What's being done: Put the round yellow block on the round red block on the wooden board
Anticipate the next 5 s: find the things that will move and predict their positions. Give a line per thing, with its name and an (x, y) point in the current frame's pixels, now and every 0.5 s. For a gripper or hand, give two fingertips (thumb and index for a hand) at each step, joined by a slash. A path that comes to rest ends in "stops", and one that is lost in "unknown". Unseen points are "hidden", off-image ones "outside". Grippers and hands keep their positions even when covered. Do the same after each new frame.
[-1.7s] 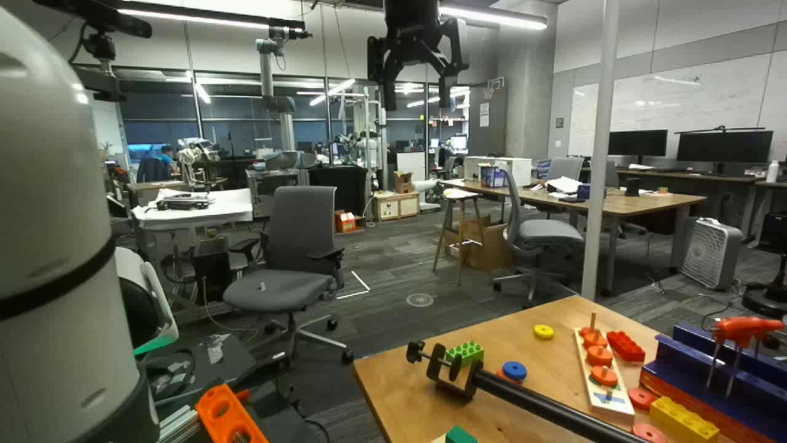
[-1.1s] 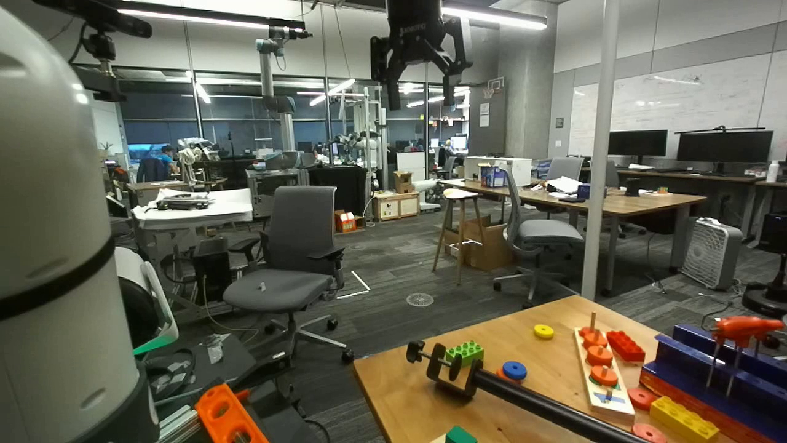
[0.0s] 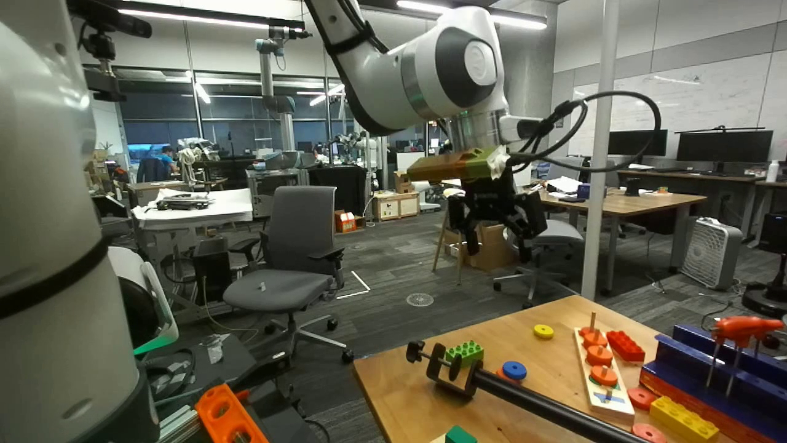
gripper: (526, 261)/(477, 255) (535, 303)/(490, 292) (537, 323)/(497, 308) (537, 323)/(503, 304) (542, 320)/(511, 300) (551, 337)/(520, 315) (557, 339)/(526, 317) (561, 341)/(530, 319) (560, 340)/(529, 319) (561, 340)/(529, 319) (560, 343)/(533, 325)

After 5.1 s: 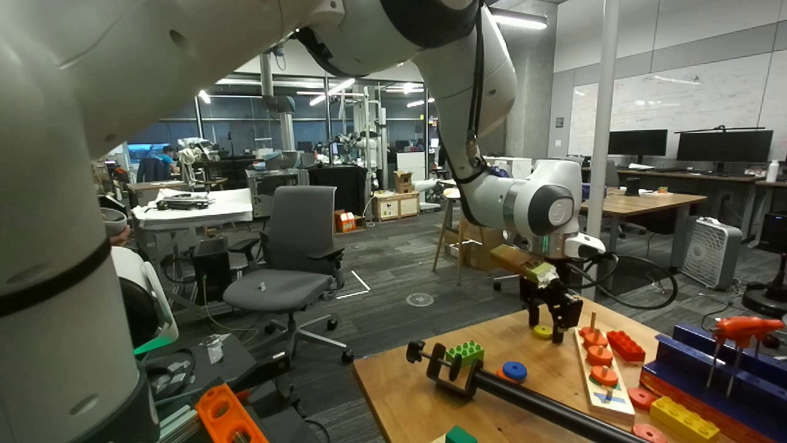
round yellow block: (544, 331) (544, 331) (559, 323) (575, 300) (582, 293) (585, 301) (589, 304) stops
human hand: (116, 225)/(127, 230) (111, 221)/(123, 226) (101, 208)/(108, 215) outside outside (103, 217)/(111, 222) (109, 220)/(120, 225) (114, 219)/(126, 224) (114, 216)/(127, 220) (121, 218)/(135, 224) (126, 216)/(141, 220)
gripper: (558, 341)/(536, 326) (554, 337)/(540, 327) (572, 331)/(557, 322) (591, 305)/(575, 297) (597, 299)/(581, 291) (602, 308)/(585, 299) (605, 310)/(588, 302) stops

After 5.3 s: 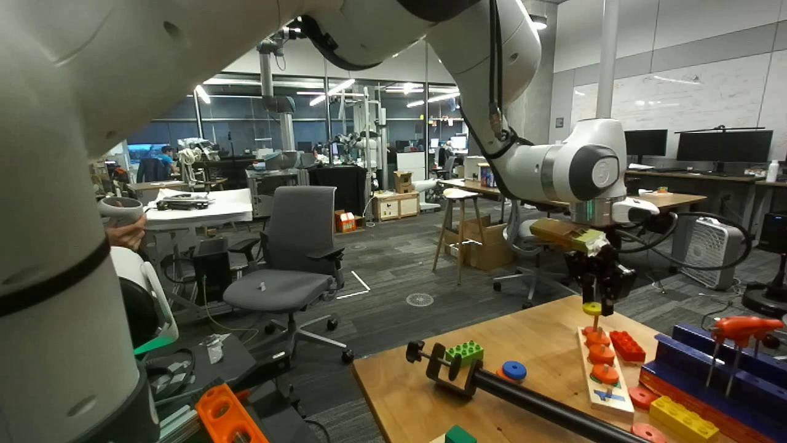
round yellow block: (593, 308) (595, 306) (598, 310) (600, 313) (601, 312) (601, 311) (600, 325) (599, 333) stops
human hand: (129, 214)/(145, 218) (131, 218)/(147, 222) (132, 222)/(149, 228) (133, 226)/(150, 234) (135, 226)/(152, 234) (136, 226)/(155, 234) (134, 230)/(153, 238) (113, 216)/(128, 221) outside outside outside
gripper: (609, 315)/(592, 307) (612, 313)/(594, 305) (616, 318)/(598, 309) (618, 320)/(600, 311) (619, 320)/(601, 311) (619, 319)/(601, 310) (618, 335)/(597, 324) (632, 343)/(590, 321) (632, 308)/(590, 291) (630, 228)/(584, 222) (609, 171)/(560, 173)

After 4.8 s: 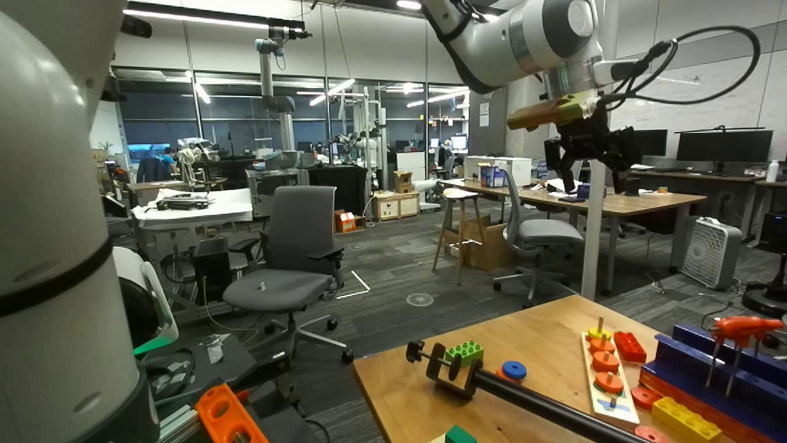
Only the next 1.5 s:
gripper: (622, 190)/(574, 190) (577, 148)/(528, 153) (497, 121)/(450, 127) (446, 99)/(401, 105)

